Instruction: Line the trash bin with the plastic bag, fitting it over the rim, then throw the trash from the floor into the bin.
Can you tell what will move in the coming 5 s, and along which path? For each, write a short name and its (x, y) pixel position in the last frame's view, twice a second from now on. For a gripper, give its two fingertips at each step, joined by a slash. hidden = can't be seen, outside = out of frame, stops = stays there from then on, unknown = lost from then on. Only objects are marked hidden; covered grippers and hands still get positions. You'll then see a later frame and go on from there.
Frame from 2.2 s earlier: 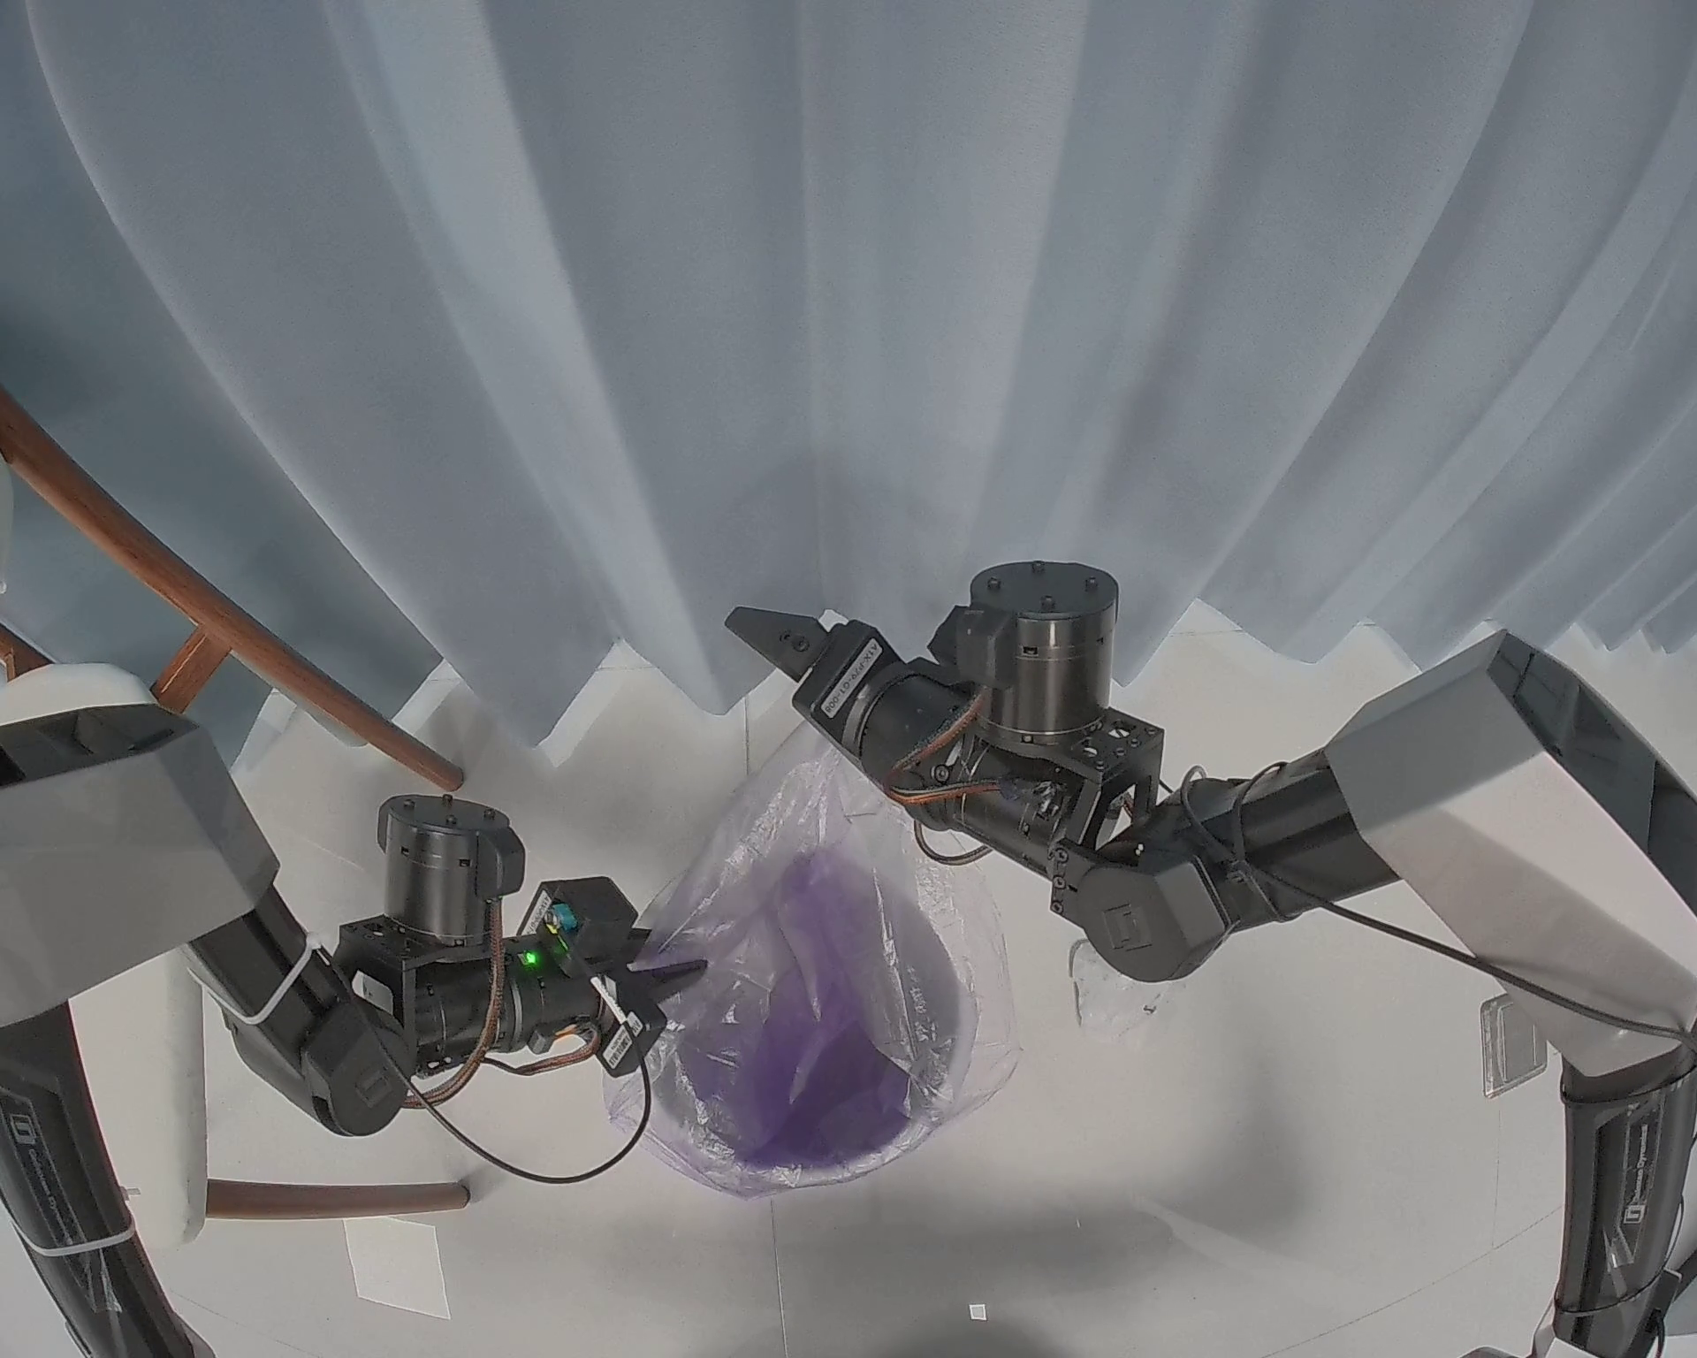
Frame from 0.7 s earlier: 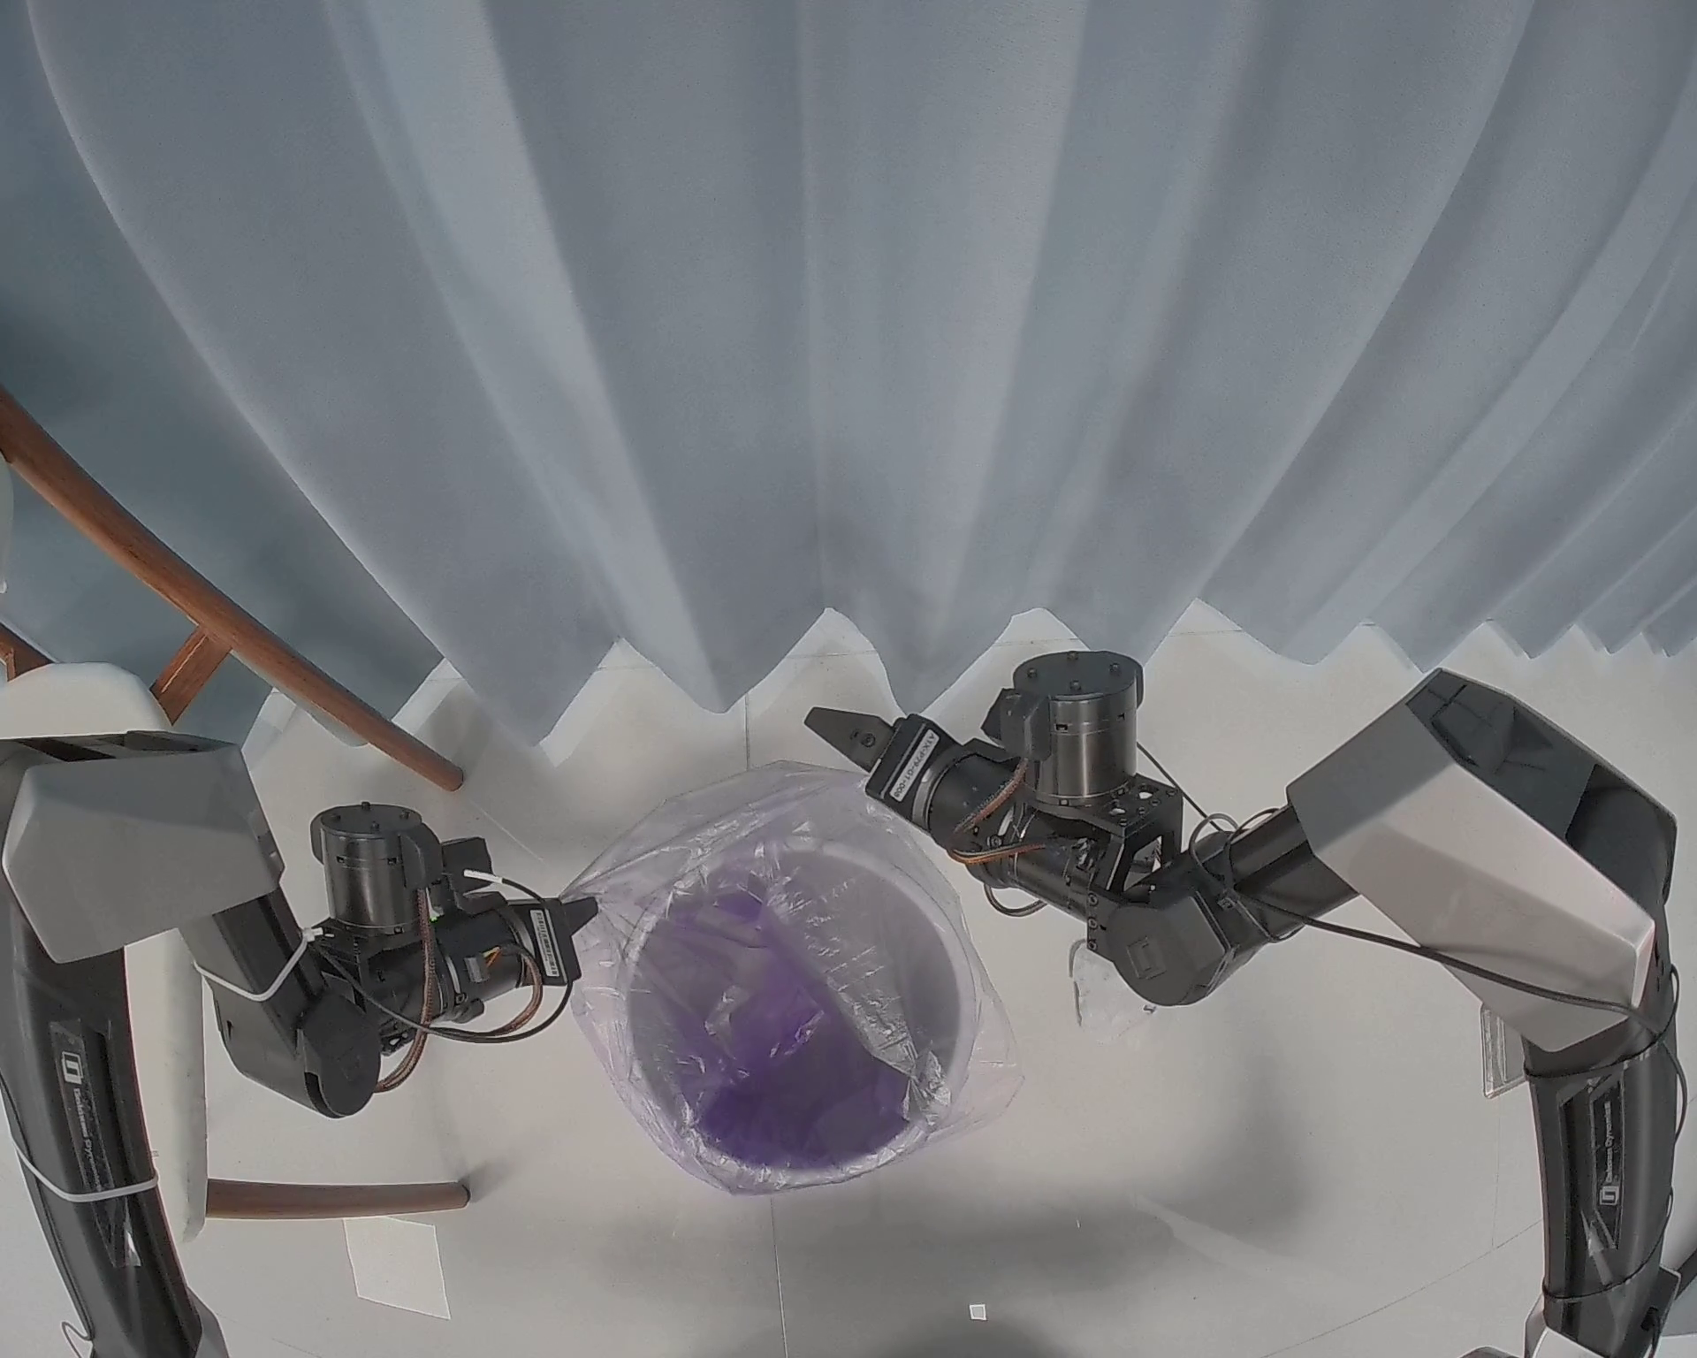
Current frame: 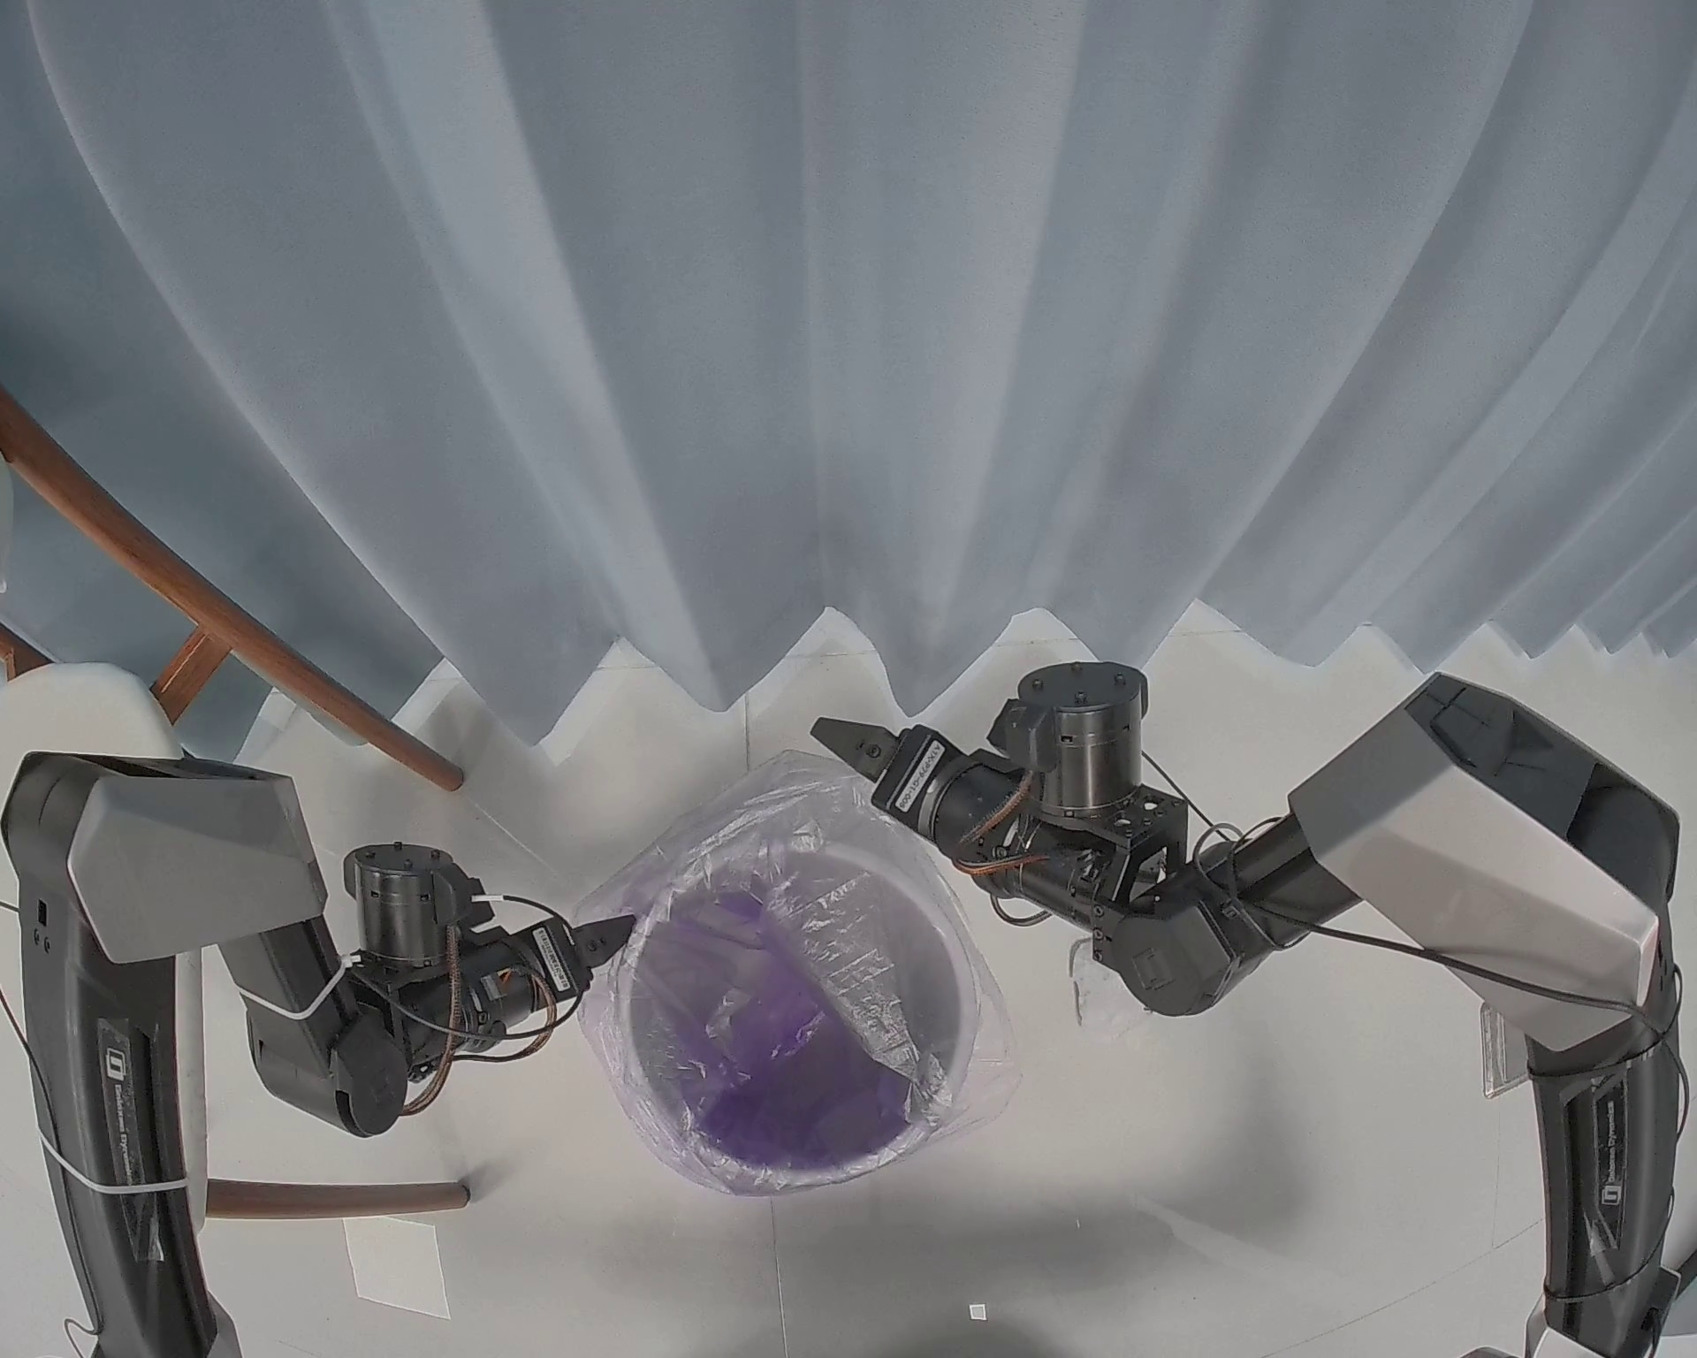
purple plastic bag: (796, 979) (785, 981) (783, 979) (782, 979) (782, 979) (781, 979) (770, 1025) (803, 1068) (831, 1102) (833, 1135) (834, 1155)
round white trash bin: (793, 1013) (793, 1013) (793, 1013) (793, 1013) (793, 1013) (793, 1013) (790, 1048) (823, 1091) (850, 1139) (861, 1174) (878, 1171)
robot's left gripper: (543, 962)/(631, 926) (501, 978)/(589, 945) (484, 912)/(572, 877) (444, 791)/(533, 756) (496, 881)/(613, 892) (497, 901)/(623, 914) (478, 908)/(605, 919) (498, 902)/(625, 924) (598, 964)/(733, 1051) (638, 888)/(645, 890) (577, 950)/(582, 950)
robot's right gripper: (823, 736)/(913, 798) (873, 755)/(964, 815) (971, 738)/(1058, 806) (1063, 865)/(1157, 905) (1032, 976)/(1139, 951) (901, 1027)/(1015, 983) (888, 1005)/(963, 979) (939, 986)/(957, 980) (997, 1051)/(1014, 1042) (988, 1075)/(1006, 1063) (964, 1072)/(982, 1058)

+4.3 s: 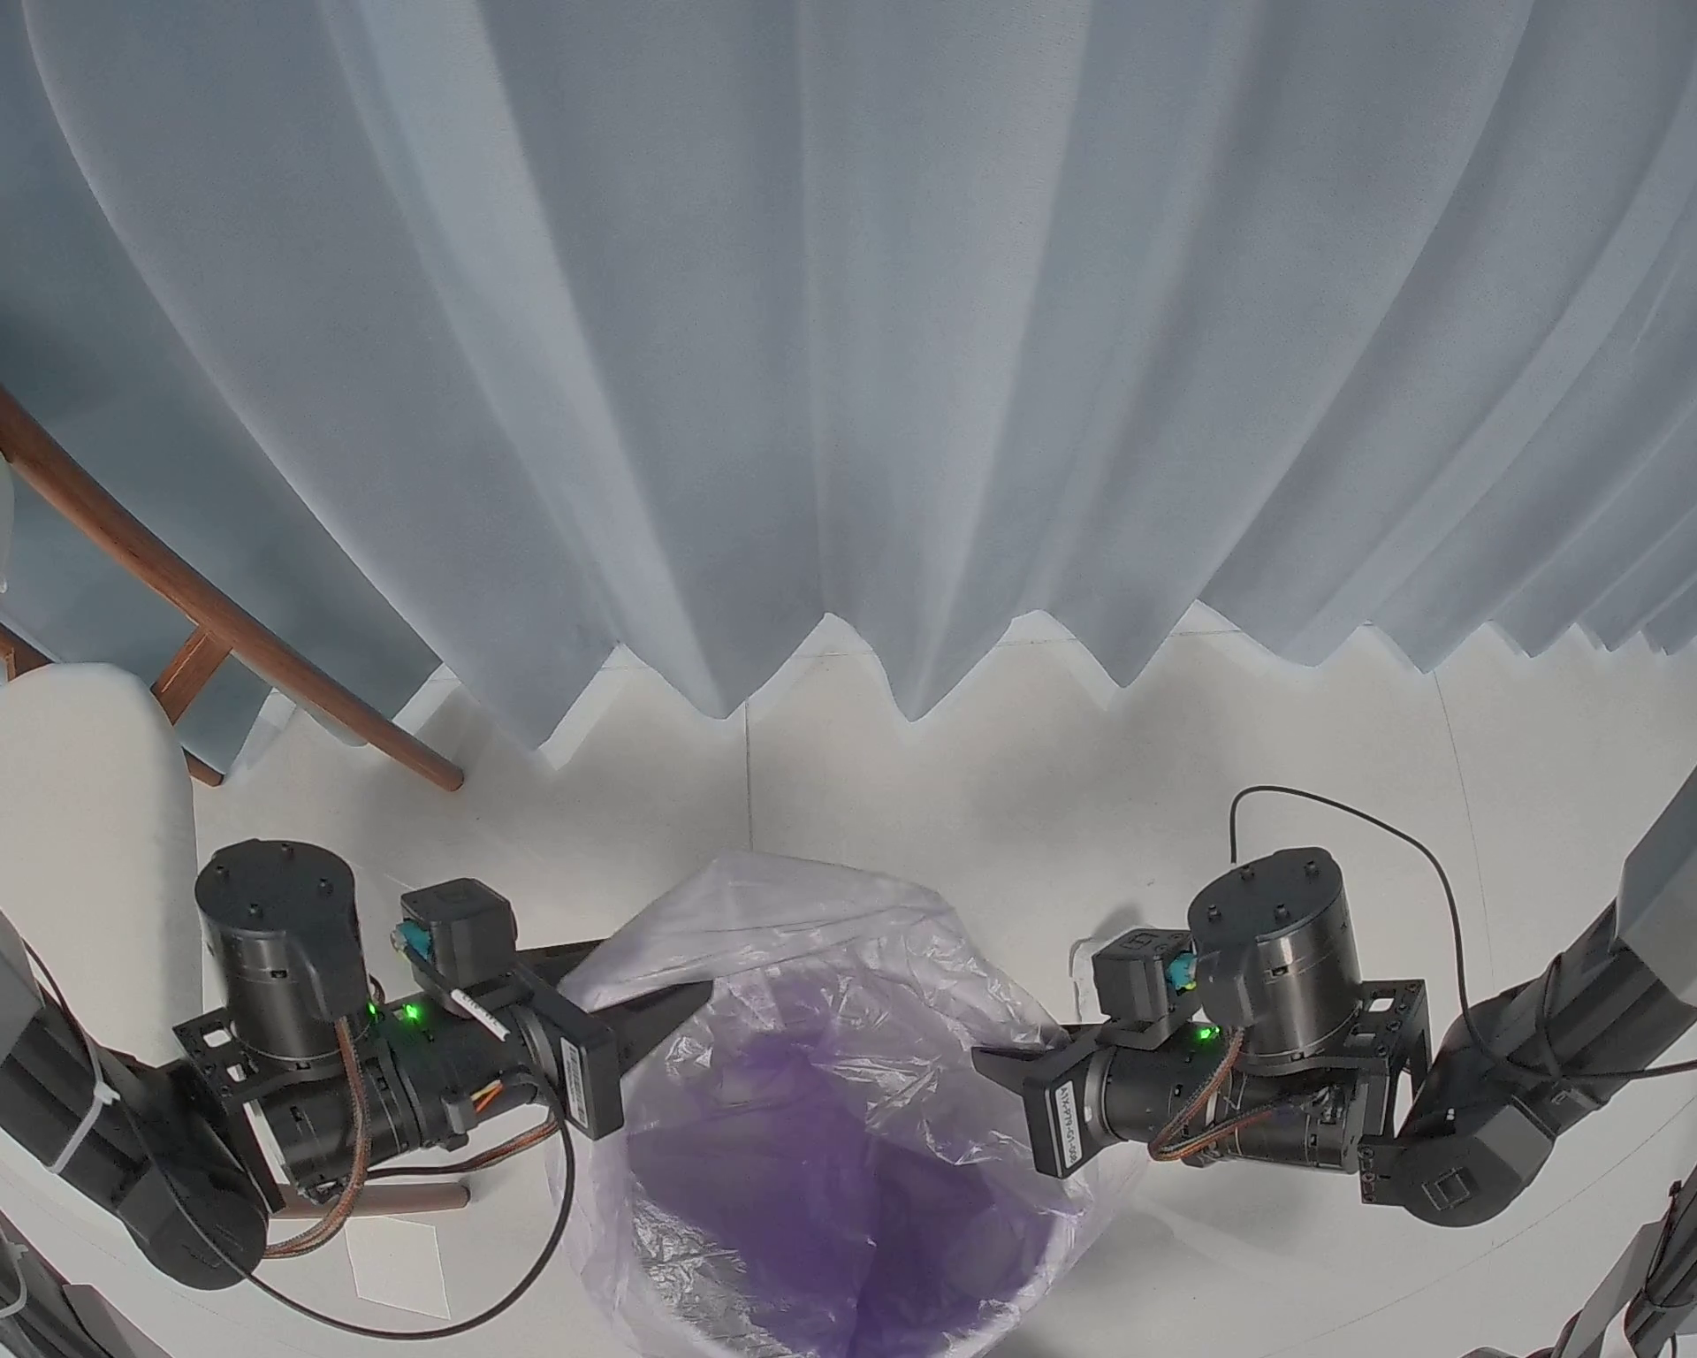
purple plastic bag: (833, 1127) (834, 1147) (835, 1167) (862, 1135) (841, 1082) (805, 1105) (790, 1109) (830, 1034) (848, 977) (855, 930) (853, 930)
round white trash bin: (854, 1175) (871, 1172) (888, 1170) (899, 1050) (870, 1087) (834, 1155) (833, 1140) (846, 1069) (862, 1007) (869, 957) (867, 955)
robot's left gripper: (643, 946)/(703, 980) (588, 871)/(594, 871) (558, 1057)/(564, 1057) (569, 1084)/(575, 1085) (568, 900)/(574, 900) (595, 845)/(600, 845) (588, 894)/(594, 894) (467, 865)/(571, 848) (533, 970)/(596, 893) (591, 963)/(633, 862) (592, 929)/(611, 870)
robot's right gripper: (983, 1060)/(1001, 1049) (973, 1091)/(991, 1078) (991, 1020)/(1009, 1007) (1041, 907)/(1059, 902) (1008, 945)/(1026, 938) (943, 1009)/(962, 998) (944, 974)/(962, 964) (1002, 921)/(1020, 914) (1037, 869)/(1054, 866) (1032, 842)/(1049, 841) (1032, 840)/(1049, 839)

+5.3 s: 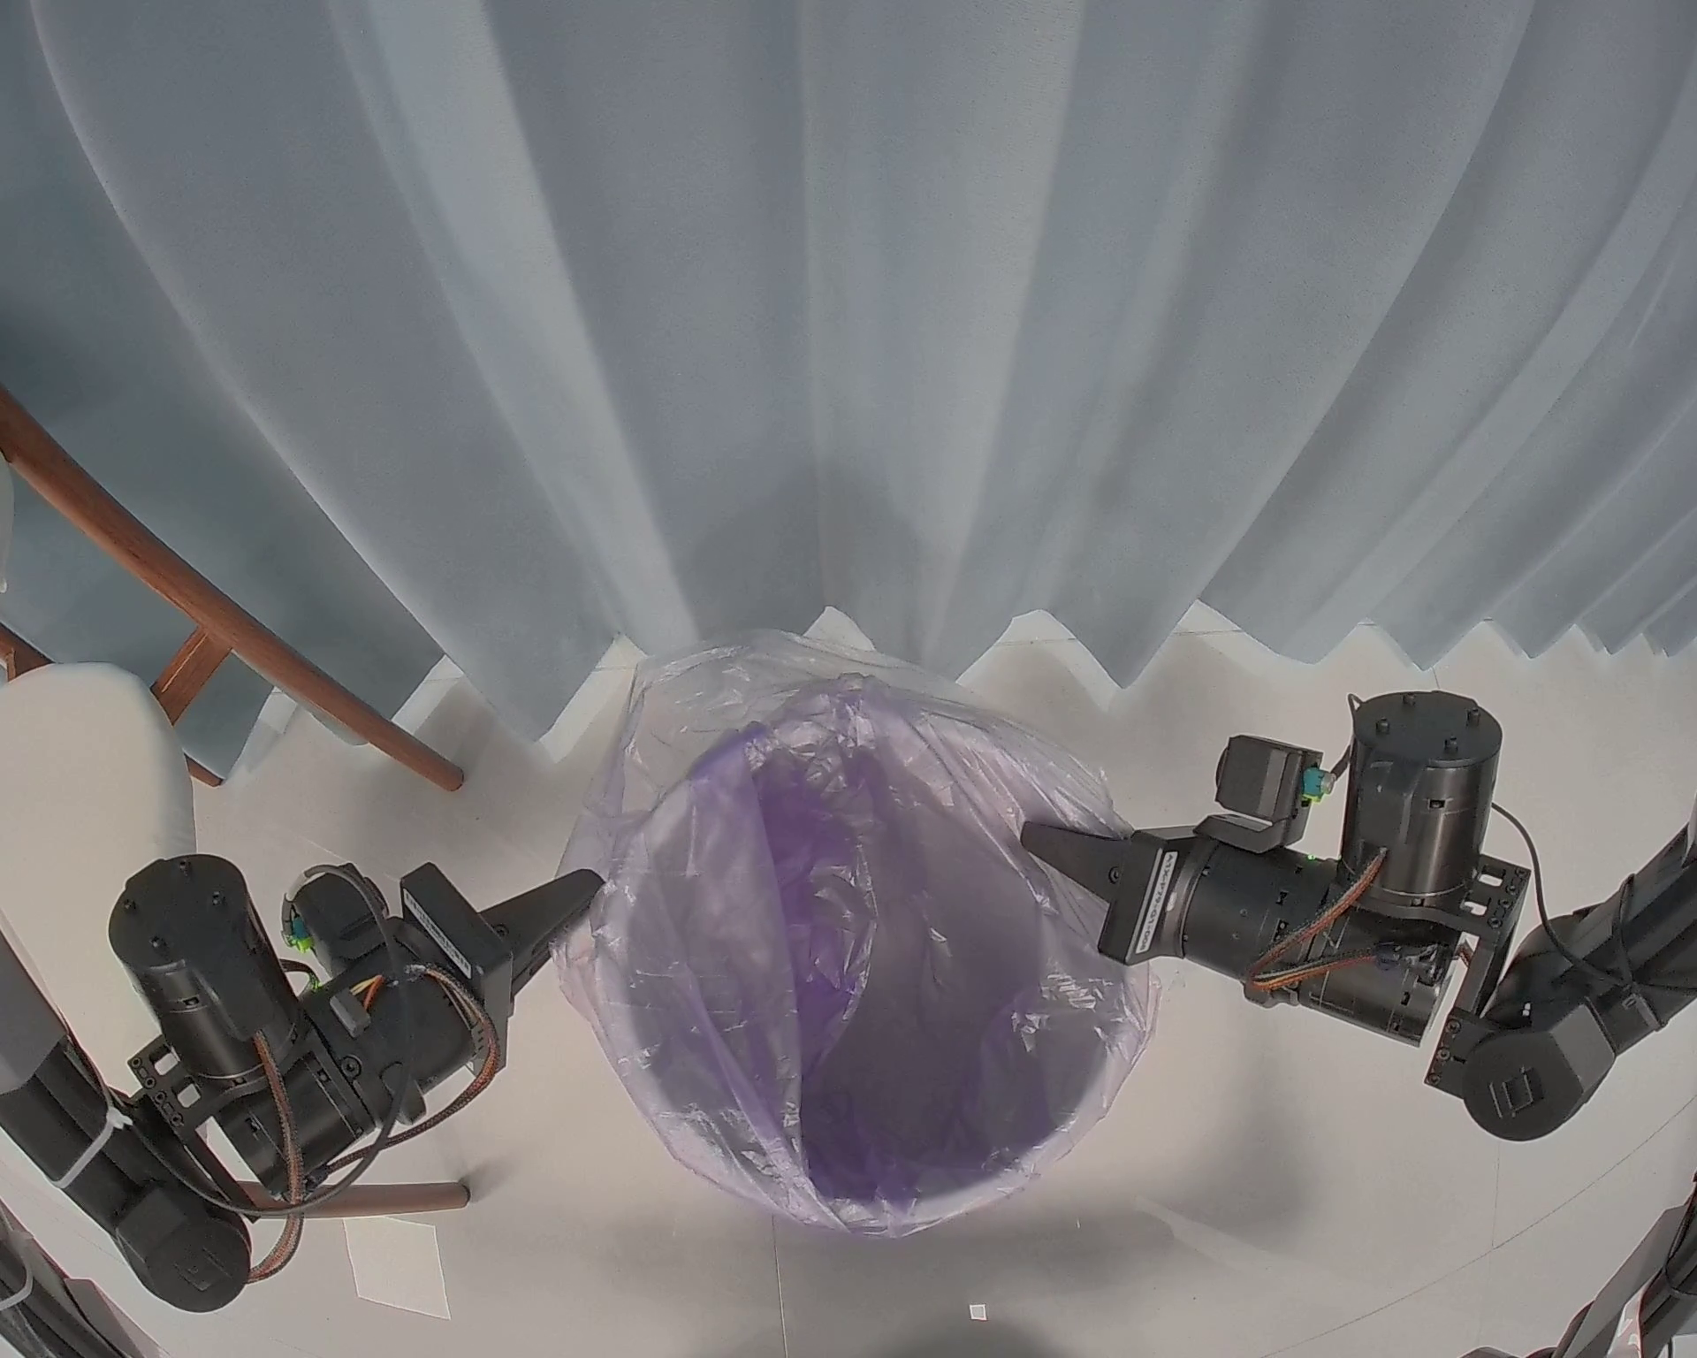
purple plastic bag: (856, 934) (851, 891) (854, 881) (894, 899) (915, 968) (899, 1040) (890, 1058) (874, 1071) (867, 1071) stops
round white trash bin: (867, 955) (859, 883) (856, 862) (888, 894) (907, 976) (888, 1061) (885, 1084) (872, 1097) (862, 1098) stops
robot's left gripper: (593, 889)/(594, 883) (594, 939)/(596, 934) (571, 935)/(573, 929) (520, 1024)/(570, 934) (545, 1107)/(640, 1087) (629, 1080)/(759, 1082) (661, 1098)/(739, 1098) (696, 1110)/(713, 1110) (674, 1101)/(691, 1101) (668, 1095)/(686, 1095) (657, 1091)/(674, 1092)
robot's right gripper: (1032, 839)/(1049, 838) (1037, 779)/(1052, 783) (1051, 758)/(1065, 765) (1063, 774)/(1079, 775) (1049, 832)/(1066, 827) (1008, 904)/(1025, 892) (995, 933)/(1013, 919) (953, 954)/(1023, 902) (961, 904)/(1076, 862) (976, 894)/(1041, 875) (1046, 862)/(1052, 861)

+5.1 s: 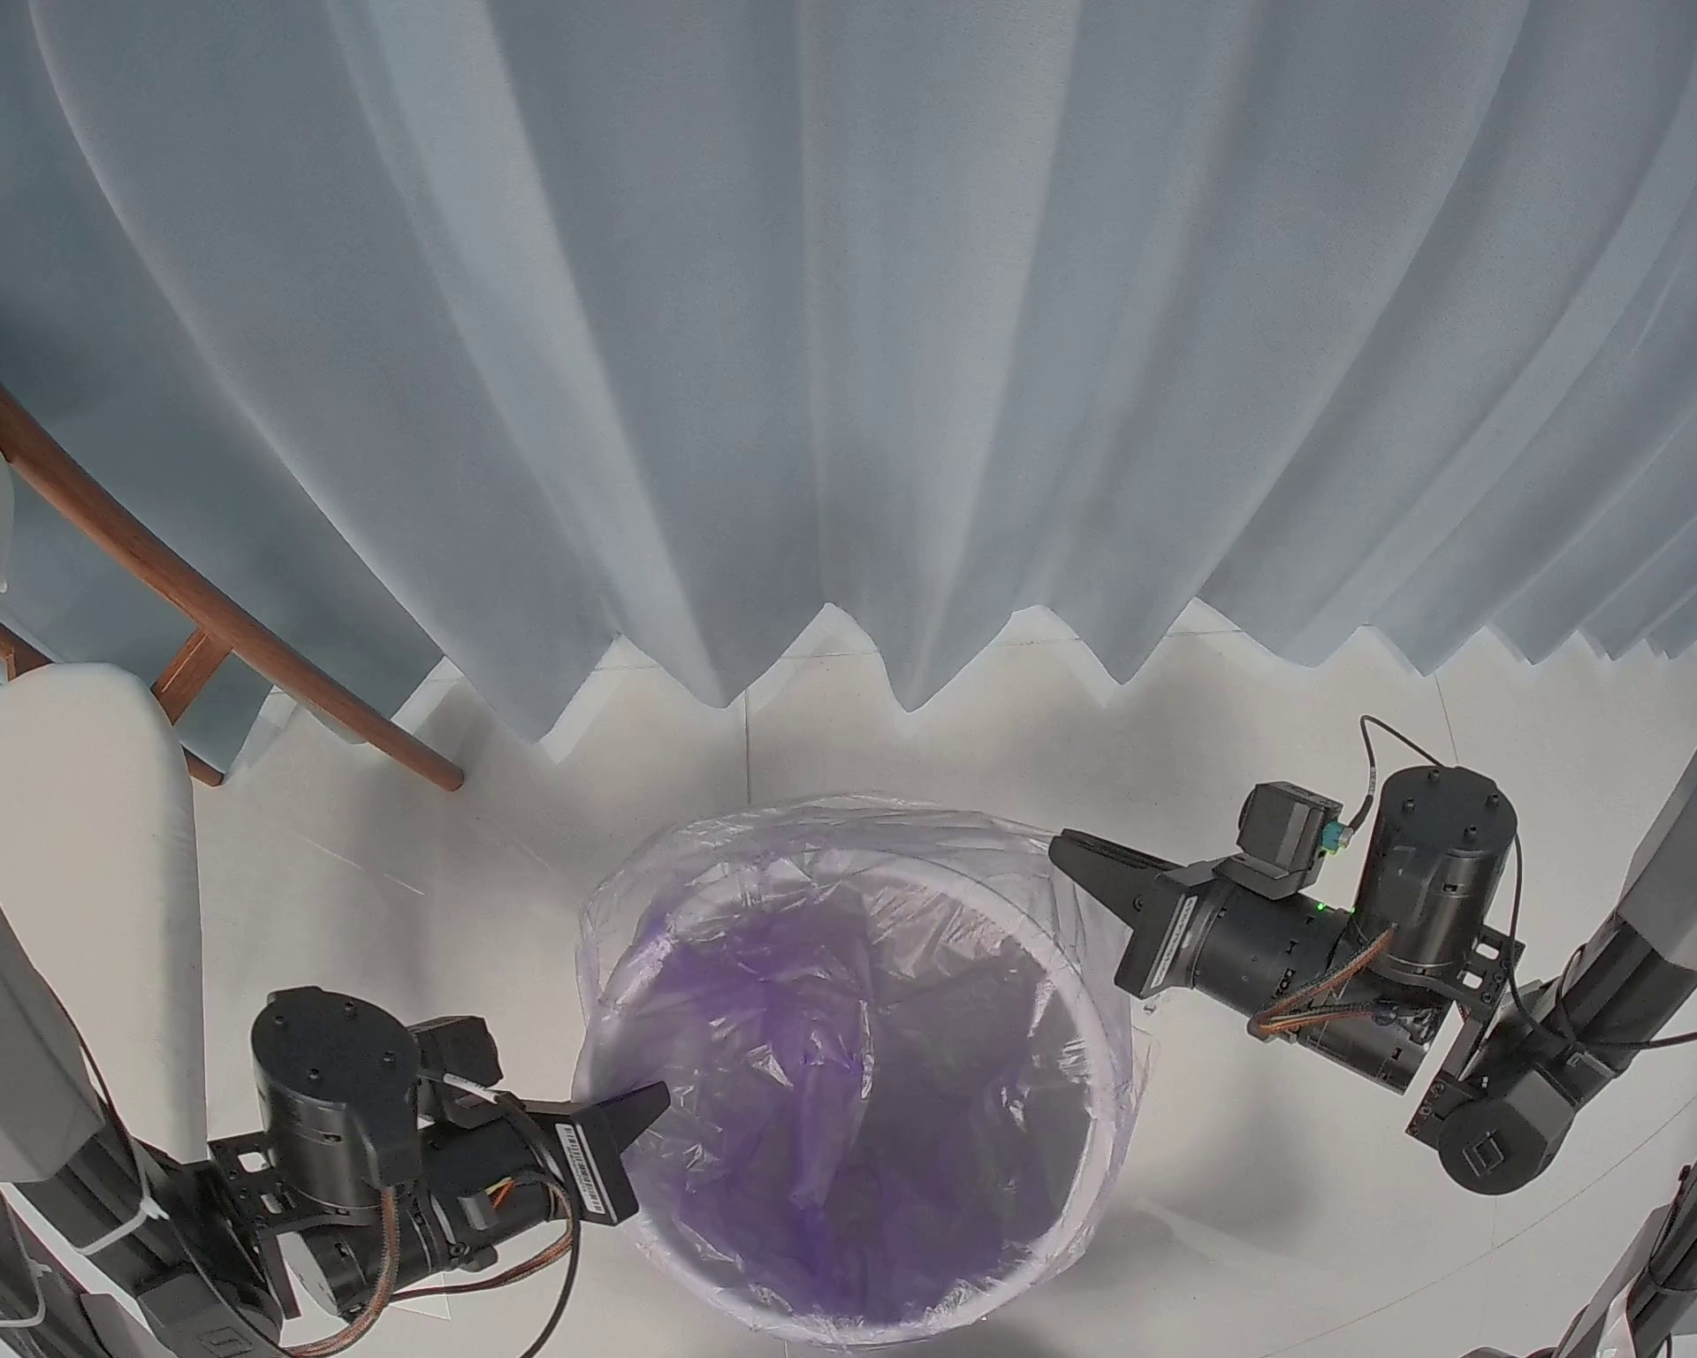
purple plastic bag: (862, 1064) (843, 1053) (859, 1021) (843, 947) (839, 936) (854, 936) (858, 905) (856, 850) (855, 802) (854, 753) (854, 724)
round white trash bin: (848, 1093) (838, 1056) (851, 1024) (845, 946) (847, 935) (862, 934) (868, 902) (864, 848) (863, 798) (862, 749) (862, 719)
crumpled white paper: (1124, 979) (1124, 979) (1124, 979) (1124, 979) (1124, 979) (1124, 979) (1122, 960) (1118, 916) (1115, 880) (1113, 844) (1119, 812)
robot's left gripper: (647, 1094)/(663, 1094) (624, 1059)/(640, 1058) (635, 1021)/(651, 1020) (656, 934)/(671, 932) (708, 904)/(722, 902) (671, 923)/(745, 913) (568, 931)/(691, 927) (488, 935)/(613, 939) (371, 847)/(486, 832) (328, 816)/(438, 794) (282, 823)/(387, 795)
robot's right gripper: (1061, 855)/(1067, 854) (1048, 862)/(1054, 861) (1112, 771)/(1202, 791) (1249, 697)/(1319, 755) (1274, 669)/(1341, 732) (1272, 668)/(1339, 730) (1261, 711)/(1335, 762) (1163, 766)/(1255, 794) (1100, 831)/(1197, 829) (1091, 805)/(1181, 805) (1101, 838)/(1131, 837)

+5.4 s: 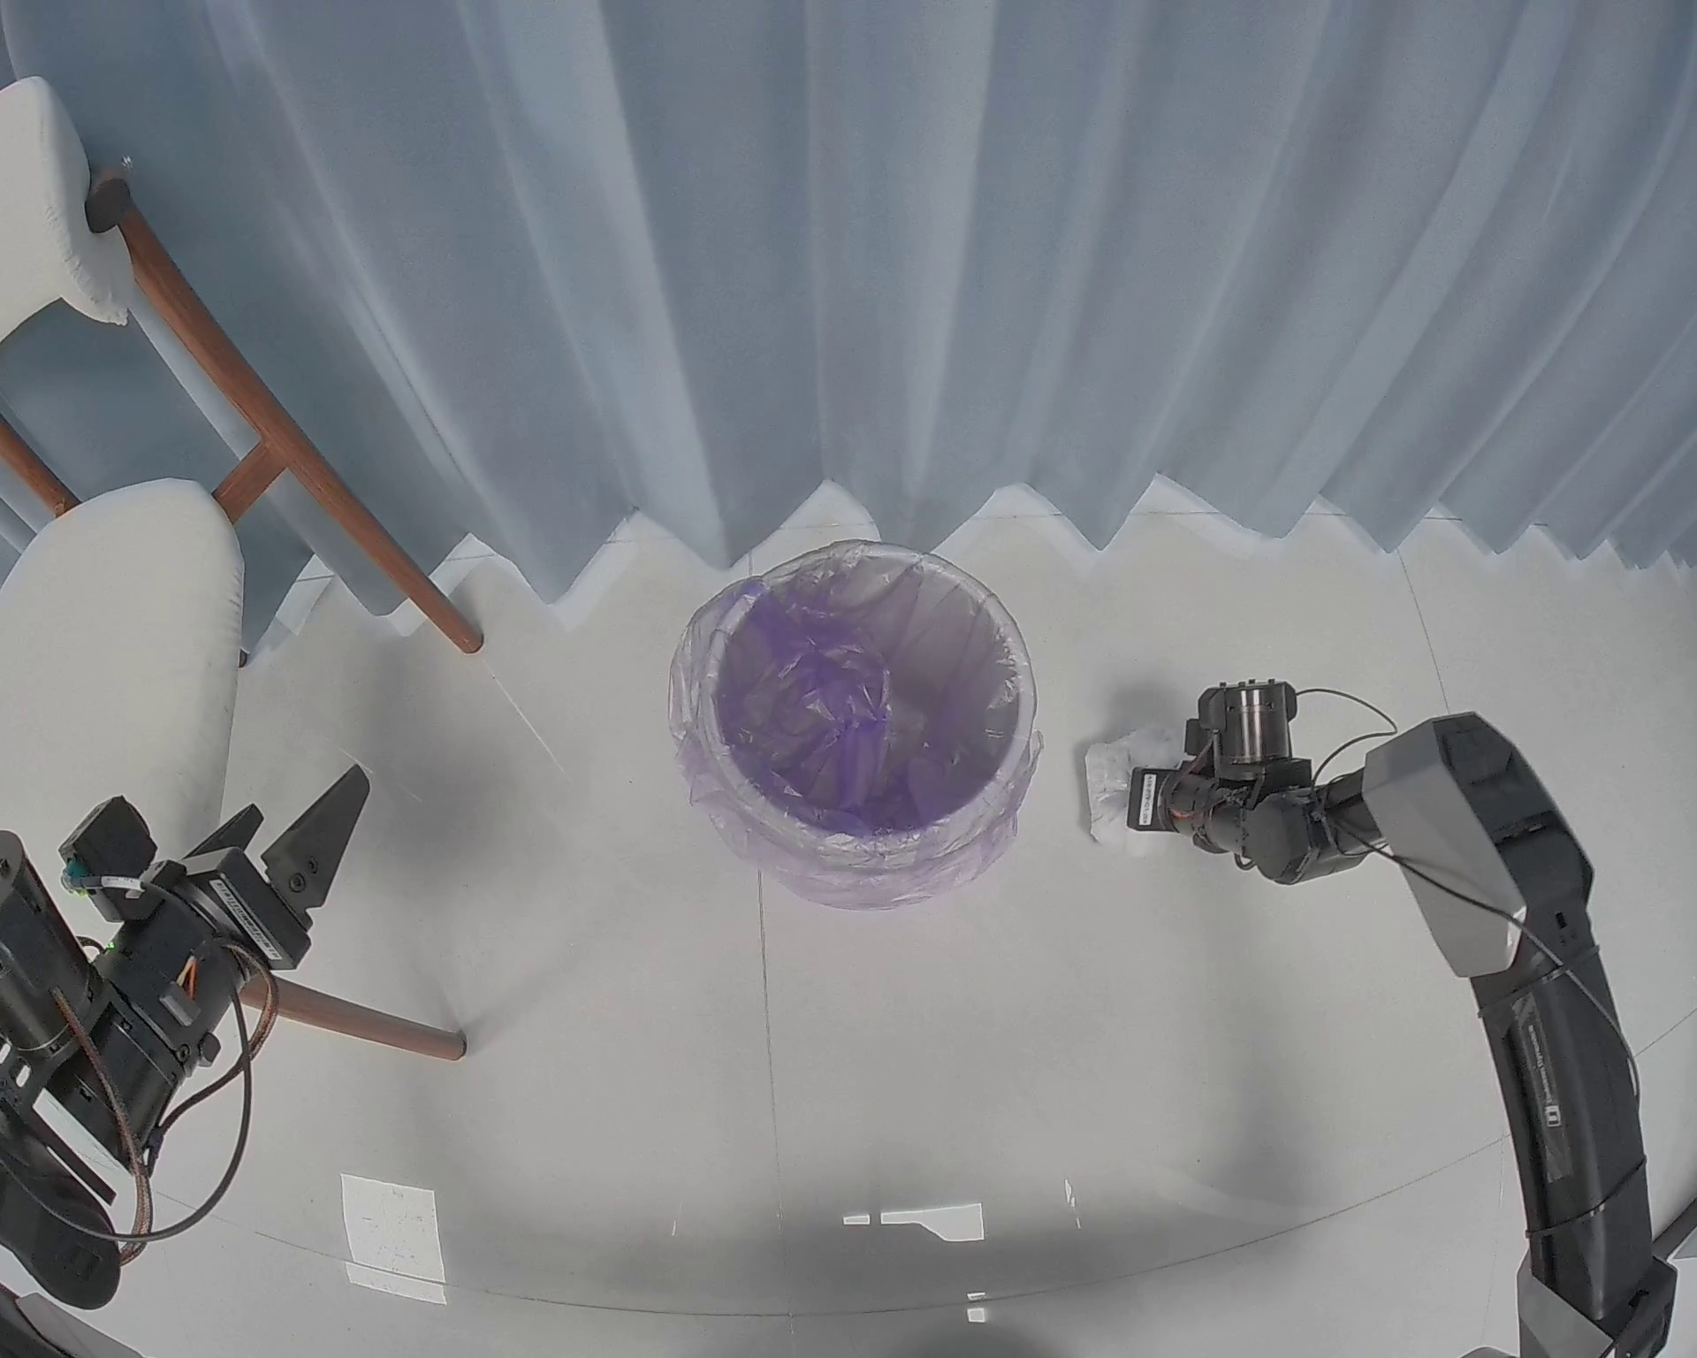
crumpled white paper: (1135, 790) (1202, 777) (1230, 832) (1134, 764) (1023, 764) (911, 764) (867, 764) stops
robot's left gripper: (257, 812)/(358, 781) (218, 802)/(316, 775) (192, 803)/(292, 787) (173, 797)/(273, 778) (171, 804)/(271, 784) (166, 801)/(266, 780) (133, 807)/(229, 783) (111, 897)/(213, 904) (108, 1105)/(222, 1162) (134, 1145)/(261, 1252) (18, 1143)/(88, 1118)
robot's right gripper: (1137, 791)/(1148, 791) (1213, 762)/(1227, 762) (1247, 896)/(1261, 892) (1093, 711)/(1108, 705) (928, 620)/(944, 615) (889, 596)/(1008, 572) (1272, 498)/(1376, 505) (1577, 727)/(1655, 707) (1598, 1097)/(1687, 1027) (1586, 1148)/(1678, 1081) (1597, 1138)/(1686, 1080)

